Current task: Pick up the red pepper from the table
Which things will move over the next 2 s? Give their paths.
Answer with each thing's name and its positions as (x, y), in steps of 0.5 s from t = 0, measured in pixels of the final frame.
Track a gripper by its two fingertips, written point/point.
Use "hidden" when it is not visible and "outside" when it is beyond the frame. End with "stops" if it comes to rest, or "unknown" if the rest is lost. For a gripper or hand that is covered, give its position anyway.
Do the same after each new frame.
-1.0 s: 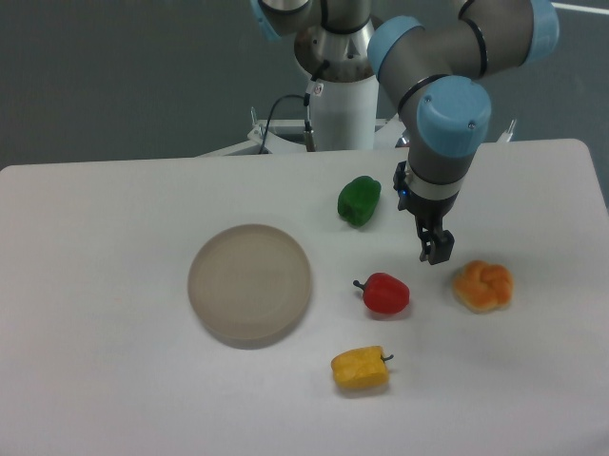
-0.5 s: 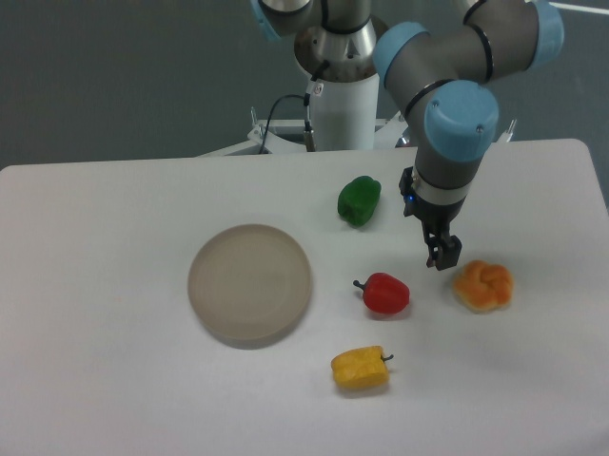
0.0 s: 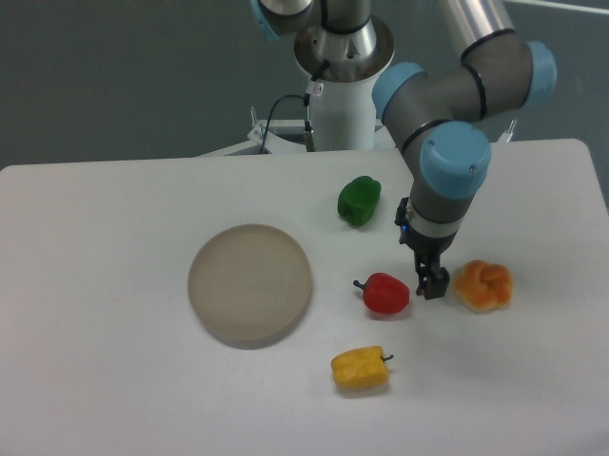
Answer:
red pepper: (385, 294) (385, 294) (385, 294) (399, 294) (427, 252)
gripper: (423, 292)/(406, 245) (388, 303)/(386, 256) (377, 320)/(377, 274) (388, 308)/(389, 286) (420, 259)/(414, 236)

